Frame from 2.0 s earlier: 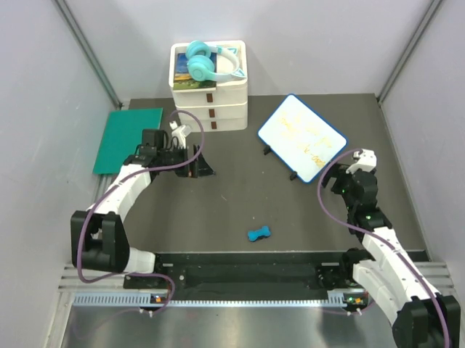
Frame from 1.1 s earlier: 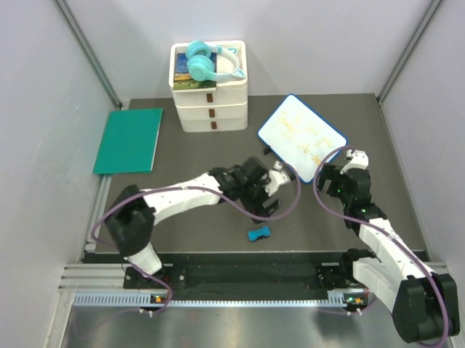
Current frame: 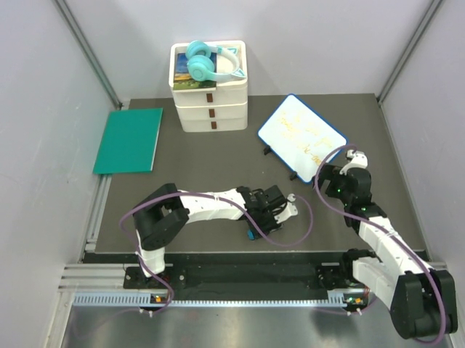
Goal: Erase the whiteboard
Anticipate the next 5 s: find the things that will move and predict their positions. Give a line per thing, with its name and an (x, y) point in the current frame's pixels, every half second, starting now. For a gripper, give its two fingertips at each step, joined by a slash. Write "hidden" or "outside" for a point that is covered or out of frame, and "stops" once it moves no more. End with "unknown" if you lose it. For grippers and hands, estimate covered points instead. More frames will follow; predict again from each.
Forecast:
blue bone-shaped eraser: (259, 233) (257, 228) hidden (285, 136) (273, 122) (283, 126) (291, 133) (311, 147) (324, 155) (284, 129) (283, 131)
robot's left gripper: (257, 226)/(261, 236) (258, 226)/(259, 228) (263, 172)/(265, 174) (282, 134)/(285, 136) (273, 121)/(276, 122) (280, 125)/(283, 127) (285, 130)/(288, 132) (315, 150)/(317, 153) (324, 158)/(326, 161) (283, 129)/(285, 131) (283, 131)/(286, 133)
robot's right gripper: (315, 176)/(338, 181) (319, 166)/(340, 174) (310, 168)/(324, 174) (308, 172)/(317, 176) (308, 174)/(313, 177) (310, 176)/(313, 178) (310, 176)/(310, 176) stops

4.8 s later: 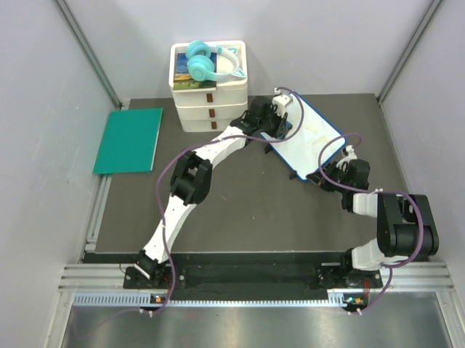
blue bone-shaped eraser: (284, 129) (282, 134) (298, 144) (314, 150) (307, 151) (299, 149) (296, 147) stops
robot's left gripper: (284, 130)/(286, 132) (281, 136)/(284, 138) (293, 140)/(295, 142) (318, 154)/(321, 157) (304, 150)/(307, 152) (295, 146)/(298, 149) (294, 145)/(297, 147) (293, 146)/(296, 149) stops
robot's right gripper: (309, 175)/(309, 175) (302, 177)/(303, 177) (302, 178)/(302, 178) (304, 181)/(304, 181) (301, 185)/(308, 187) (303, 180)/(319, 184) (321, 167)/(337, 173) (335, 150)/(347, 158) (338, 146)/(346, 151) (339, 142)/(343, 146) (339, 143)/(339, 143)

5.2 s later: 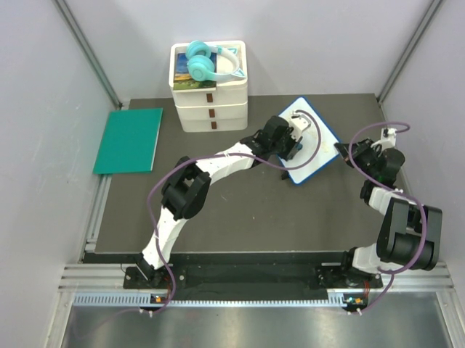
blue bone-shaped eraser: (295, 149) (306, 144) (315, 147) (321, 151) (314, 141) (316, 144) (326, 150) (306, 150) (311, 159) (318, 170) (291, 155)
robot's left gripper: (292, 148)/(295, 150) (301, 143)/(304, 145) (316, 149)/(319, 152) (323, 153)/(326, 155) (315, 139)/(318, 141) (317, 142)/(319, 144) (328, 153)/(331, 155) (307, 149)/(310, 151) (307, 156)/(310, 158) (323, 174)/(325, 176) (287, 152)/(290, 153)
robot's right gripper: (339, 143)/(339, 143) (337, 147)/(337, 147) (335, 151)/(335, 151) stops

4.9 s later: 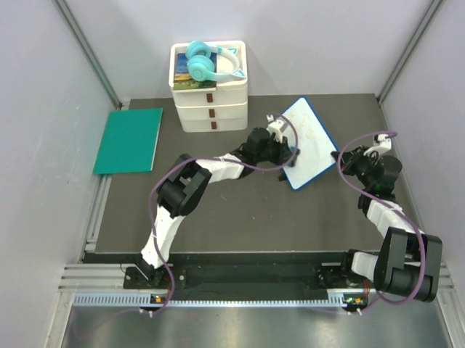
blue bone-shaped eraser: (292, 156) (285, 145) (276, 144) (272, 138) (284, 127) (294, 126) (293, 124) (270, 122) (293, 122) (295, 121) (291, 124)
blue-framed whiteboard: (302, 144) (302, 139) (298, 139) (295, 138) (293, 137) (292, 135) (292, 135) (292, 134) (293, 135) (290, 135) (292, 139)
robot's left gripper: (292, 156)/(295, 157) (285, 143)/(288, 144) (275, 144)/(278, 145) (271, 137)/(274, 138) (283, 125)/(287, 126) (294, 122)/(297, 124) (292, 123)/(295, 125) (270, 122)/(273, 123) (295, 122)/(298, 123) (295, 120)/(298, 122) (289, 124)/(292, 126)
robot's right gripper: (334, 152)/(335, 152) (331, 150)/(331, 150) (327, 152)/(327, 152) (324, 149)/(325, 149) (323, 146)/(323, 146) (319, 144)/(320, 144) (319, 145)/(320, 145) (318, 145)/(319, 145) (319, 148)/(319, 148) (313, 147)/(314, 147) (314, 157)/(314, 157)

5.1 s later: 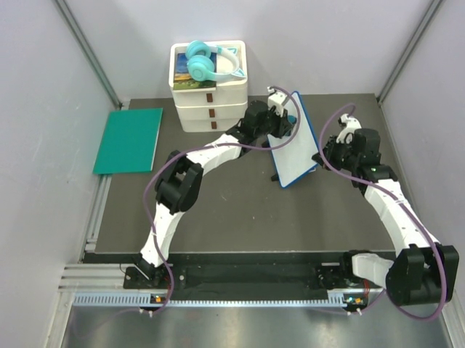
blue bone-shaped eraser: (290, 125) (280, 118) (280, 111) (291, 117) (296, 108) (290, 105) (283, 106) (284, 110) (289, 114) (294, 118) (284, 106)
robot's left gripper: (288, 123)/(291, 125) (280, 117)/(283, 118) (279, 109)/(281, 110) (294, 119)/(295, 121) (297, 107)/(299, 109) (292, 97)/(295, 99) (283, 104)/(286, 106) (280, 107)/(283, 108) (295, 108)/(297, 111) (295, 122)/(297, 124) (285, 103)/(288, 105)

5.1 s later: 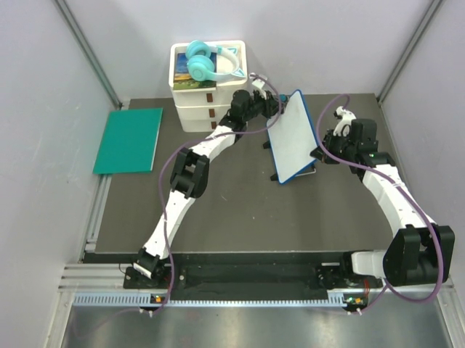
blue bone-shaped eraser: (283, 104) (279, 111) (289, 121) (298, 131) (300, 135) (294, 111) (284, 98) (278, 98) (273, 110) (280, 102) (288, 105)
robot's left gripper: (281, 103)/(284, 104) (281, 110)/(282, 112) (293, 106)/(295, 108) (303, 125)/(305, 127) (304, 138)/(305, 140) (291, 108)/(294, 109) (283, 95)/(286, 97) (279, 94)/(283, 96) (273, 109)/(276, 110) (281, 98)/(284, 100) (288, 106)/(291, 108)
robot's right gripper: (312, 154)/(312, 154) (311, 155)/(311, 155) (310, 154)/(311, 154) (311, 154)/(312, 154) (313, 155)/(314, 155) (310, 153)/(310, 153) (306, 153)/(307, 153) (303, 153)/(304, 153) stops

